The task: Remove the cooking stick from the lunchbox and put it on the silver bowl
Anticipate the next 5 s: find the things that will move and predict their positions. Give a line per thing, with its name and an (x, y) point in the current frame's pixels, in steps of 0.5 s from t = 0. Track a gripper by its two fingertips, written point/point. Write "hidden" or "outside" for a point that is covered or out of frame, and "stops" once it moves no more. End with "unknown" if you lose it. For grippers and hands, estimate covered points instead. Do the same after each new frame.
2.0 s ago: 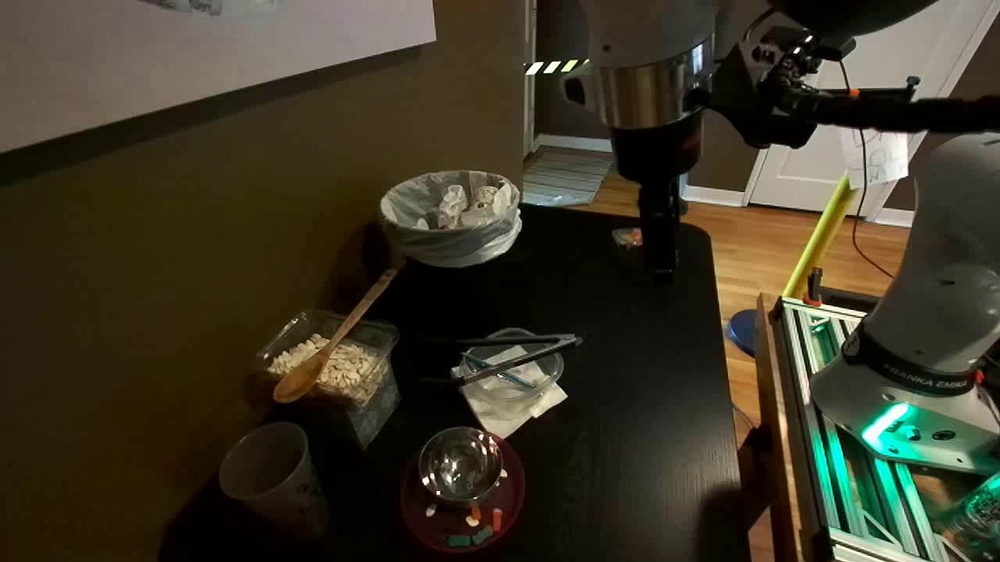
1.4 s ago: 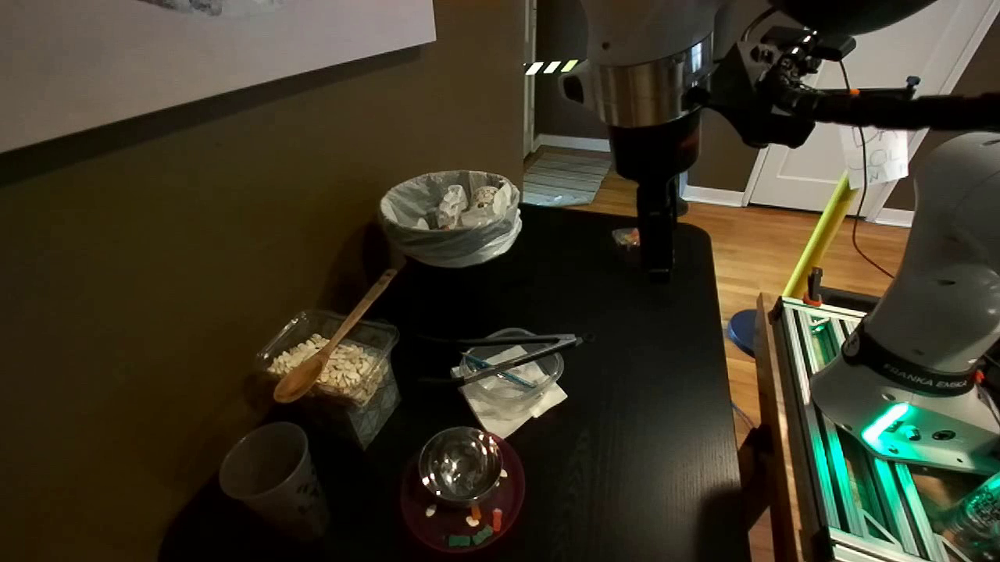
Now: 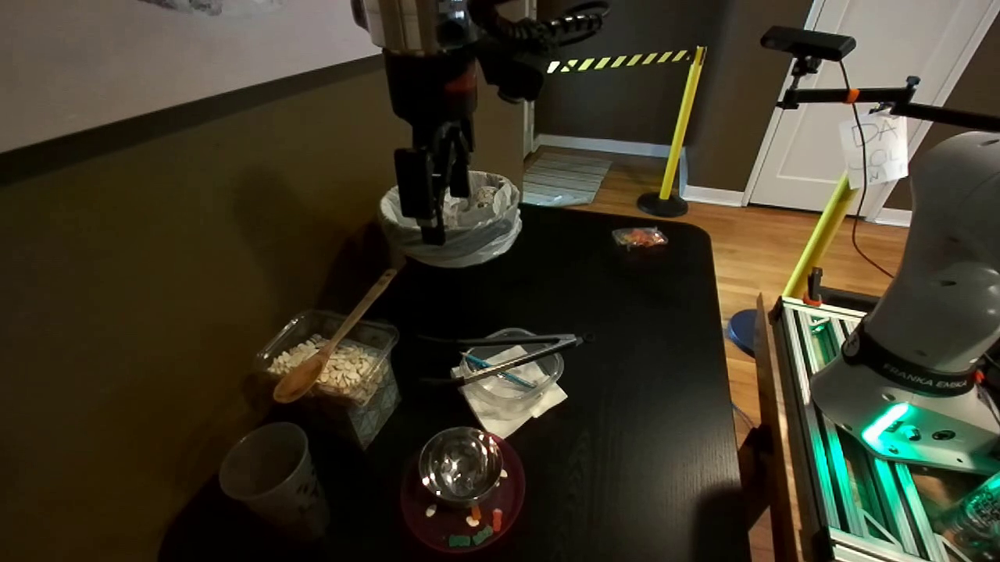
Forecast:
gripper: (459, 196)/(437, 239) (424, 215)/(424, 255) (408, 250)/(409, 289) (399, 248)/(399, 287) (341, 257)/(354, 297) (340, 265)/(377, 291) (341, 298)/(380, 320) (327, 303)/(363, 329) (326, 315)/(362, 342) (322, 332)/(350, 353) (332, 347)/(339, 353)

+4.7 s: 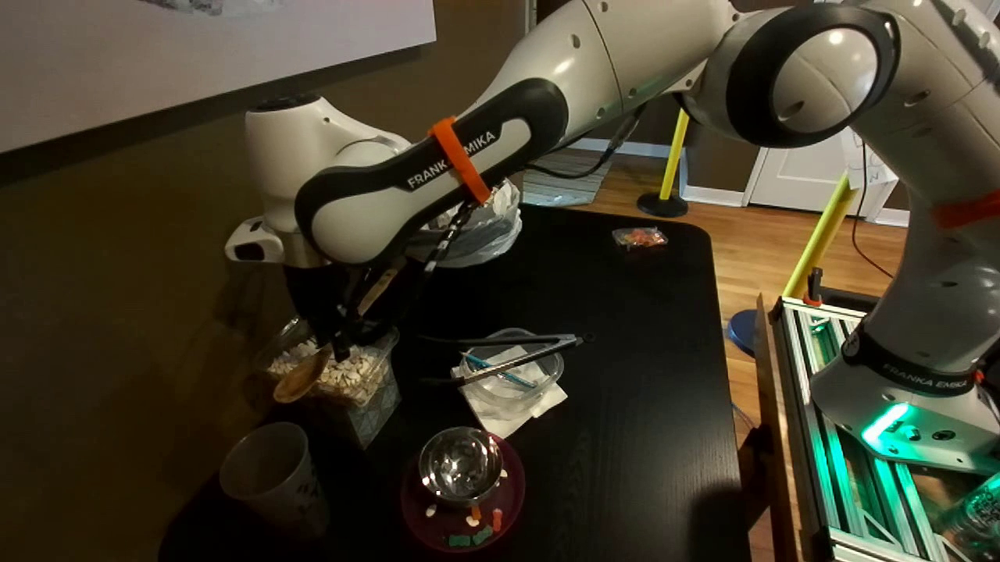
wooden spoon: (330, 343) (324, 343) (333, 341) (346, 339) (395, 380) (445, 398) (473, 378) (477, 391) (464, 422) (455, 439) (456, 444)
gripper: (327, 341)/(345, 355) (330, 346)/(336, 351) (320, 354)/(326, 359) (347, 347)/(354, 351) (393, 395)/(400, 400) (449, 402)/(456, 407) (472, 386)/(478, 390) (474, 399)/(480, 403) (456, 430)/(462, 435) (450, 446)/(455, 452) (437, 449)/(441, 457)

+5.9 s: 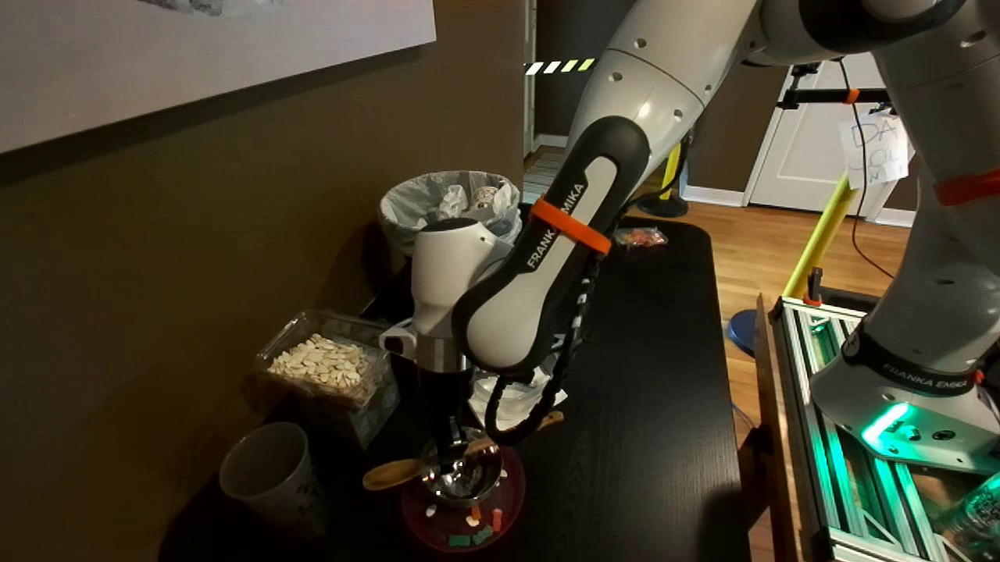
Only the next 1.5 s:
gripper: (445, 461)/(448, 468) (441, 460)/(449, 484) (422, 433)/(438, 475) (415, 413)/(444, 452)

